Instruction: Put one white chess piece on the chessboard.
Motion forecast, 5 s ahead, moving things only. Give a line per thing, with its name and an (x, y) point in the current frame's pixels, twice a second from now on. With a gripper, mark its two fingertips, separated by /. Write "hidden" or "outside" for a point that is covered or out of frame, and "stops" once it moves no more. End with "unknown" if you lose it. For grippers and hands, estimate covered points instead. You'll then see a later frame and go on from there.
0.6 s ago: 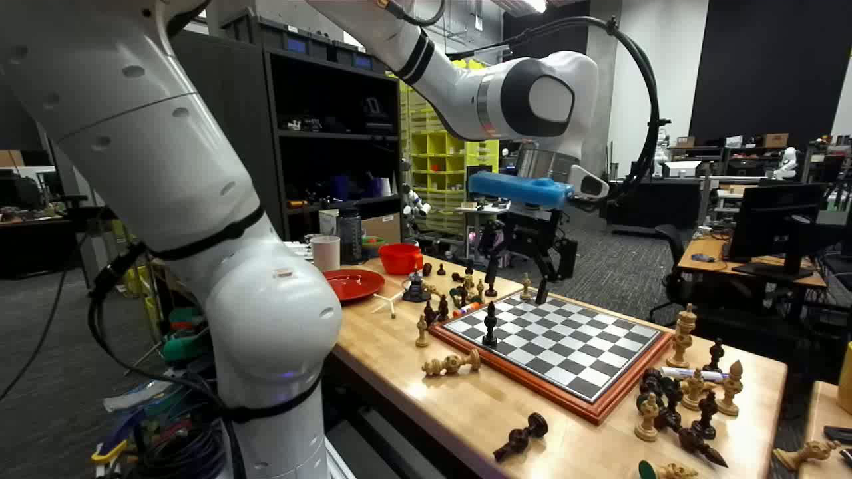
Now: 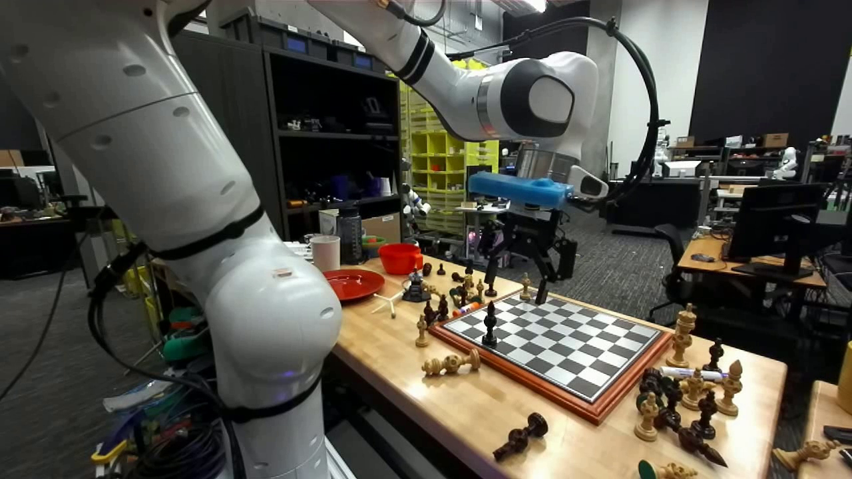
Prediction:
light wooden chess pawn: (422, 331) (422, 331) (422, 331) (422, 331) (422, 331) (422, 331) (424, 331) (429, 329) (449, 286) (454, 283) (471, 279)
gripper: (538, 306)/(491, 287) (504, 300)/(459, 287) (471, 302)/(432, 294) (456, 303)/(419, 298) (452, 313)/(415, 307) (448, 324)/(411, 317) (440, 330)/(418, 326) (435, 326)/(425, 325) (456, 289)/(446, 289) (461, 284)/(451, 284) (481, 259)/(472, 260)

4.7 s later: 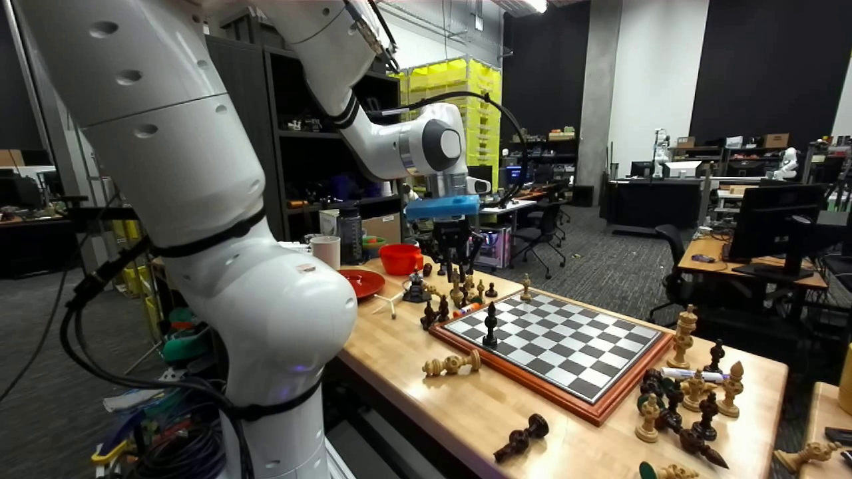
light wooden chess pawn: (455, 282) (479, 278) (503, 274) (526, 271) (527, 279) (531, 285) (538, 289) (545, 295) stops
gripper: (462, 282)/(453, 282) (492, 253)/(483, 254) (520, 260)/(511, 261) (532, 268)/(523, 269) (531, 272)/(522, 273) (537, 283)/(528, 283) (546, 286)/(537, 286) (551, 289)/(542, 289) (555, 293)/(545, 293) (566, 271)/(537, 270) (563, 224)/(525, 222)

